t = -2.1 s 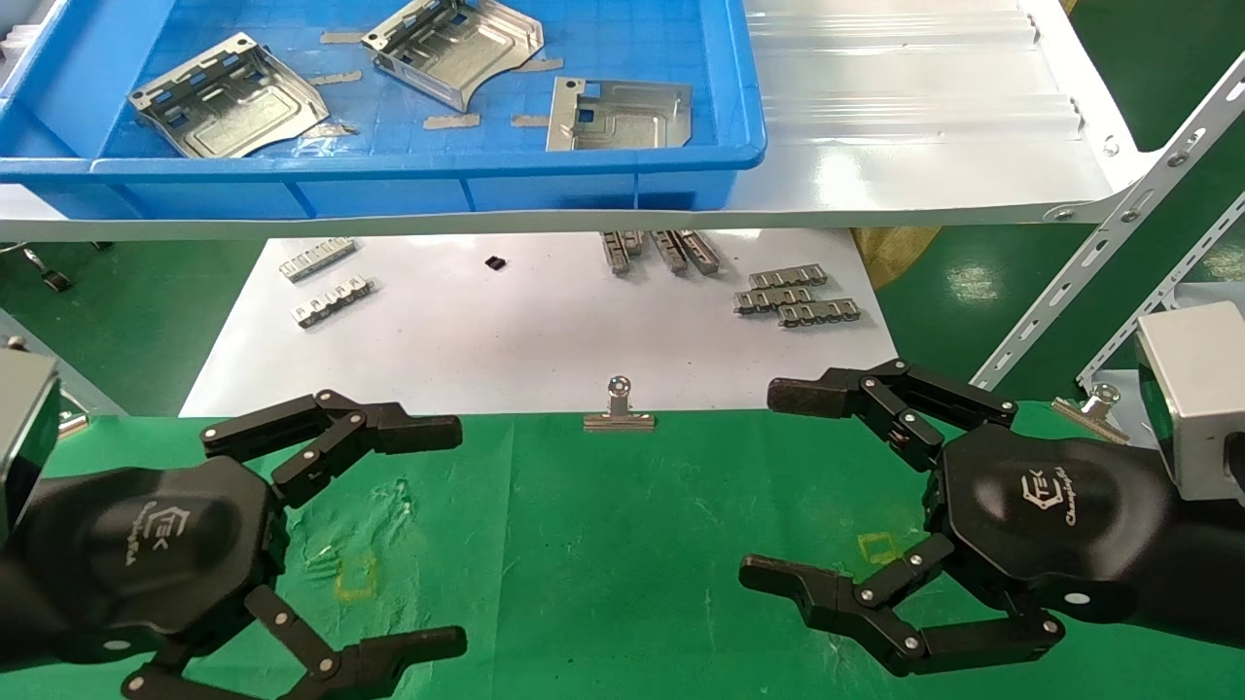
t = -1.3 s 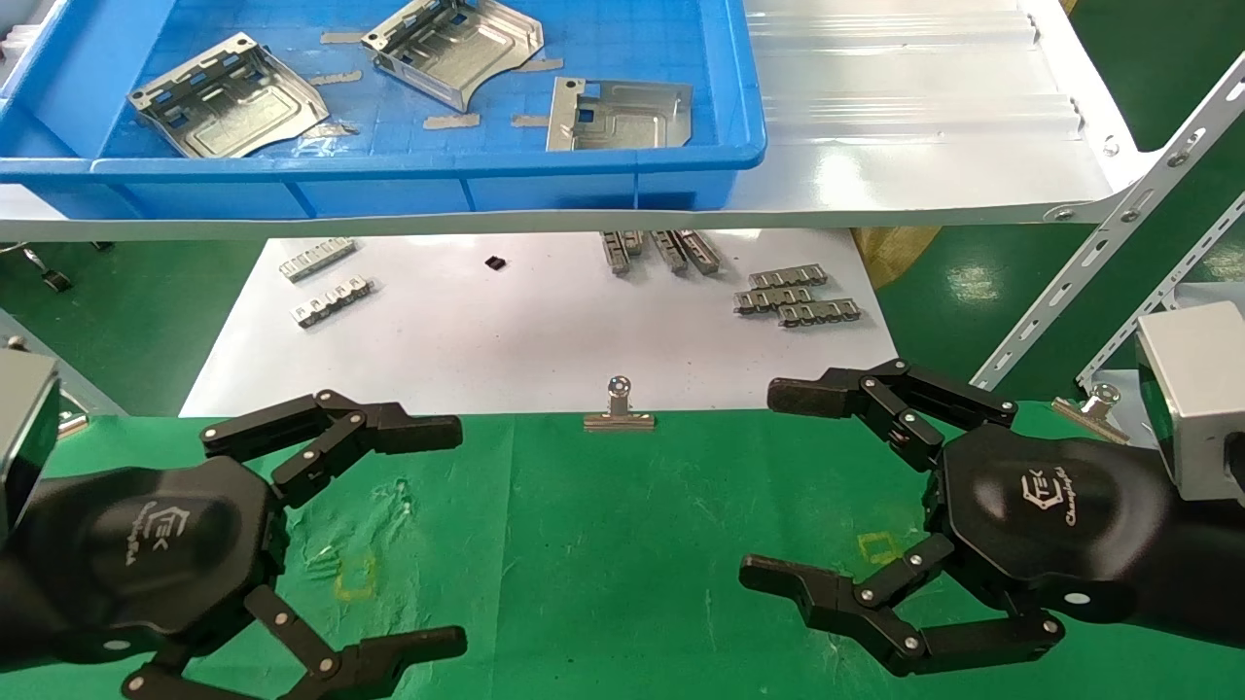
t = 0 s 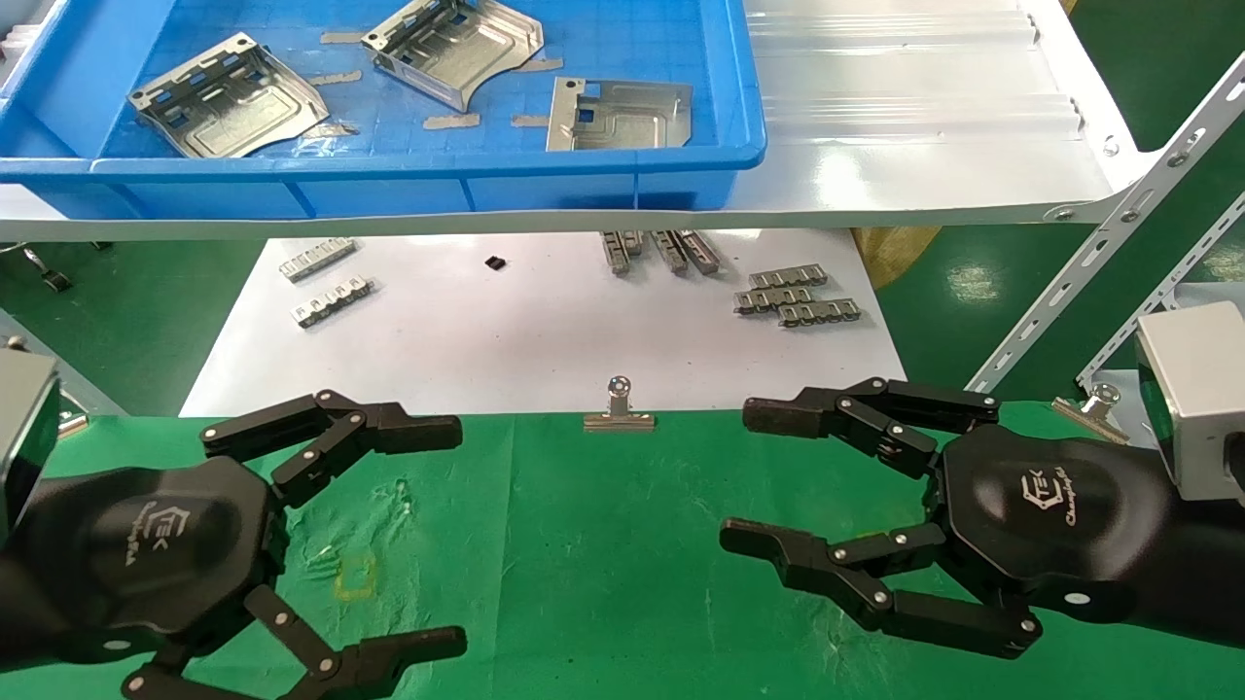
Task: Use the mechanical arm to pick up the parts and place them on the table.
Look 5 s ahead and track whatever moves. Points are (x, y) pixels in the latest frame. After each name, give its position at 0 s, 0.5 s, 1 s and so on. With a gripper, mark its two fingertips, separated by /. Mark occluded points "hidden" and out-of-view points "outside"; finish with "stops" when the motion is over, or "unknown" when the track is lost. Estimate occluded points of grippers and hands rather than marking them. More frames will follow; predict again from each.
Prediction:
stamped metal bracket: (453, 47) (453, 47) (453, 47) (453, 47) (453, 47) (453, 47) (453, 47) (448, 38) (443, 15) (475, 17) (519, 79)
robot's left gripper: (467, 603)/(460, 434) (467, 603)/(460, 434) (466, 599)/(459, 432) (464, 451)/(445, 313) (453, 57)/outside outside (452, 9)/outside outside outside outside outside
robot's right gripper: (804, 525)/(811, 423) (792, 491)/(796, 447) (790, 473)/(791, 463) (790, 471)/(791, 464) (790, 471)/(791, 464) (790, 473)/(791, 462) (792, 491)/(796, 447) (803, 523)/(810, 424) (817, 545)/(824, 412) stops

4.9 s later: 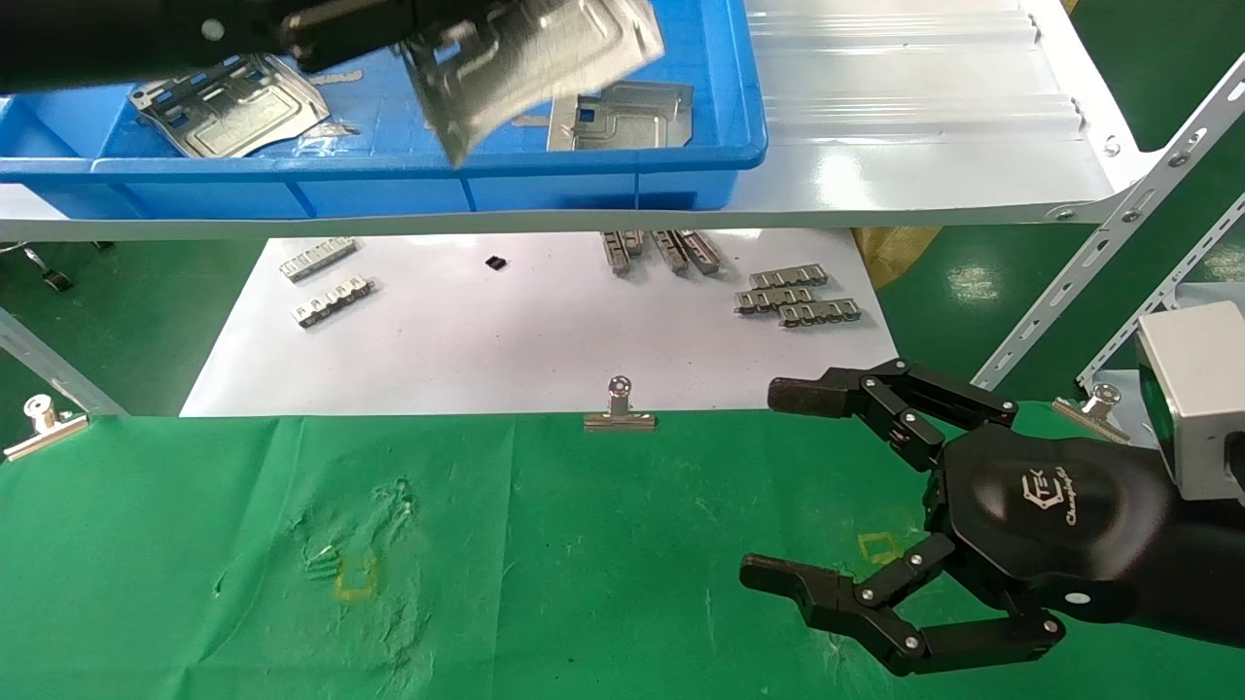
stamped metal bracket: (529, 52) (450, 302) (362, 595) (350, 576) stops
robot's left gripper: outside (465, 190)/(462, 171) (400, 496)/(403, 480) (371, 523)/(373, 509) (372, 508)/(374, 488) (380, 505)/(374, 456) (389, 518)/(377, 435) (420, 514)/(404, 413) (444, 518)/(427, 403) (460, 551)/(447, 412) (468, 614)/(461, 440)

